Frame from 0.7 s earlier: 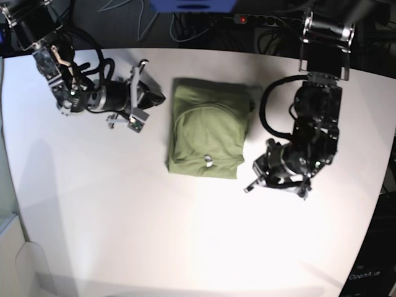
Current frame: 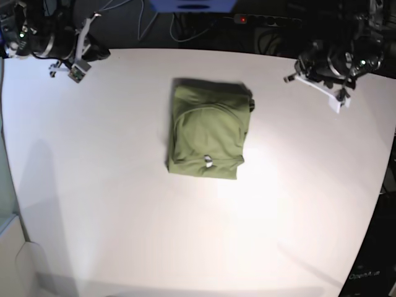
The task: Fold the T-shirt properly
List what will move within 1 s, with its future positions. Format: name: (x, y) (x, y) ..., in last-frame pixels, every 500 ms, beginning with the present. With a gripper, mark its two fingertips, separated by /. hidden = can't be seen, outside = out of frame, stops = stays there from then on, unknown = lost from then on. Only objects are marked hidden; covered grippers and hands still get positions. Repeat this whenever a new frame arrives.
robot's left gripper: (302, 77)/(301, 77) (292, 27)/(291, 27) (266, 0)/(265, 0)
robot's right gripper: (110, 59)/(109, 59) (90, 21)/(89, 21) (114, 4)/(114, 4)

